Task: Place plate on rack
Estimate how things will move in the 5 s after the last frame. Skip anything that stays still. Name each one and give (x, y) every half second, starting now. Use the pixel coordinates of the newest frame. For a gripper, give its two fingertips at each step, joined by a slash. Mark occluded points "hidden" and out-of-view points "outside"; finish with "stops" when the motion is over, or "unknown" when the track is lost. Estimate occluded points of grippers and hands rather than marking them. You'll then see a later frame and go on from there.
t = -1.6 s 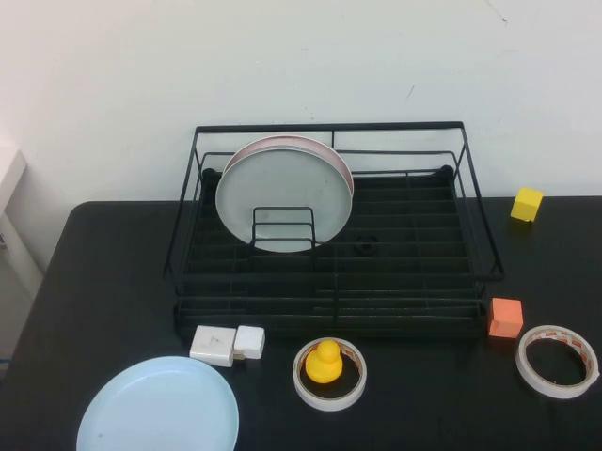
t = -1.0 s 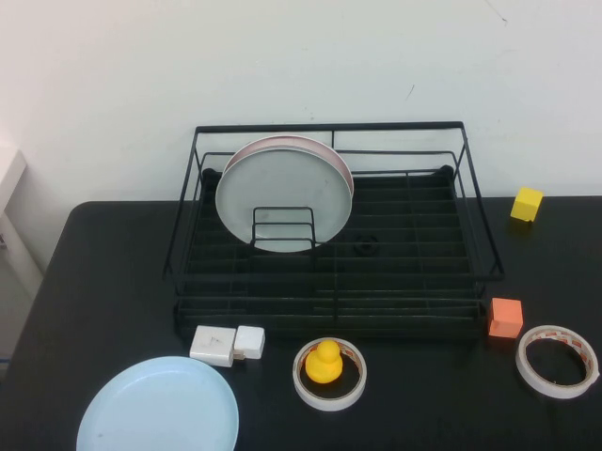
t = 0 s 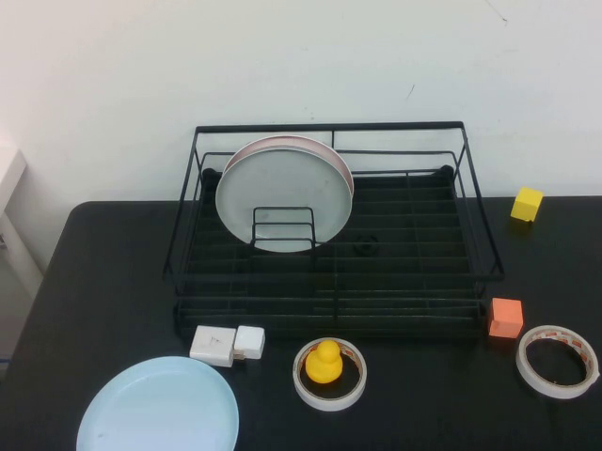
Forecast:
robot's right gripper: outside outside outside outside outside (392, 410)/(392, 410) (256, 395)/(256, 394) (194, 403)/(227, 398) (211, 422)/(241, 417) (204, 418)/(230, 418) (213, 406)/(239, 416)

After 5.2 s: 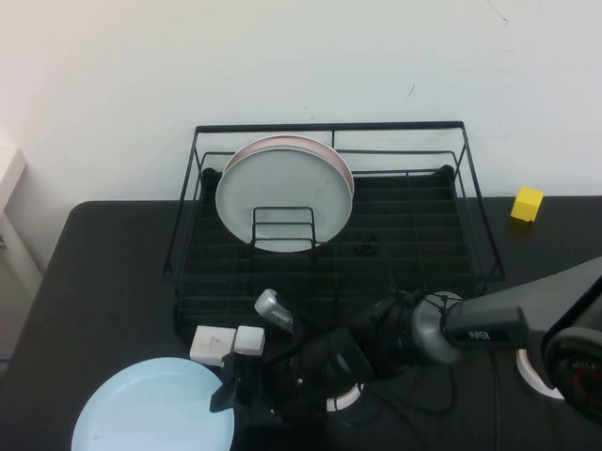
light blue plate: (152, 425) (152, 425) (152, 425) (150, 422) (145, 417) (133, 408) (204, 385) (254, 368) (190, 369) (137, 346) (126, 332)
robot's left gripper: outside outside outside outside outside outside (16, 440)/(16, 440) (49, 449)/(74, 433) (64, 449)/(106, 435) (48, 420)/(55, 419) (31, 392)/(39, 393)
robot's right gripper: (210, 406)/(235, 417) (215, 408)/(235, 419) (217, 408)/(238, 420) (193, 394)/(214, 405) (207, 423)/(214, 426) (214, 417)/(215, 417) (254, 364)/(255, 363) (337, 283)/(338, 282) (280, 298)/(280, 297) (233, 260)/(234, 259) (195, 264)/(212, 222)

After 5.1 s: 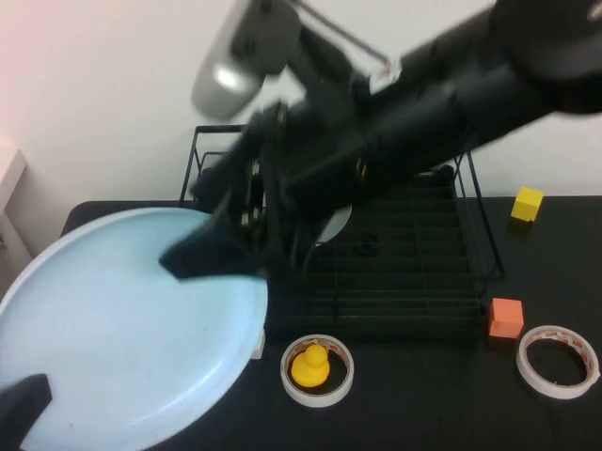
light blue plate: (126, 331) (111, 266) (218, 170) (256, 173) (278, 200) (290, 209) (288, 179) (284, 214) (279, 215) stops
robot's left gripper: (30, 387)/(39, 389) outside/(8, 282) (144, 121)/(149, 128) (208, 115)/(212, 121) (238, 158)/(240, 164) (243, 174)/(245, 180) (243, 146)/(245, 152) (240, 176)/(247, 190) (212, 144)/(247, 181) (97, 4)/(99, 5) (167, 184)/(167, 184)
robot's right gripper: (179, 256)/(201, 198) (417, 35)/(419, 18) (599, 164)/(600, 163) outside outside outside outside outside outside outside outside

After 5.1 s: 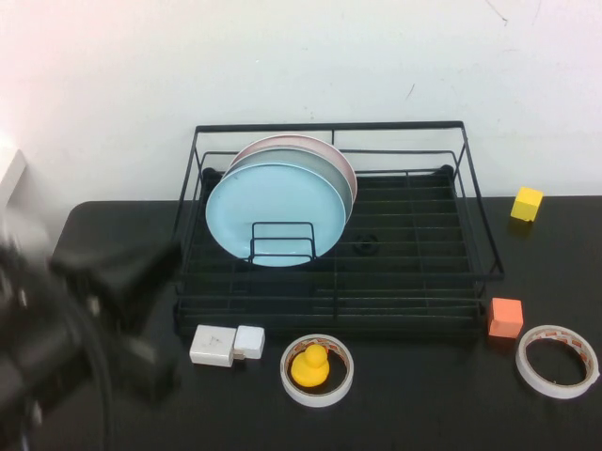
robot's left gripper: (177, 241)/(177, 241) (201, 325)/(202, 325) (166, 307)/(167, 307) outside outside outside outside outside outside stops

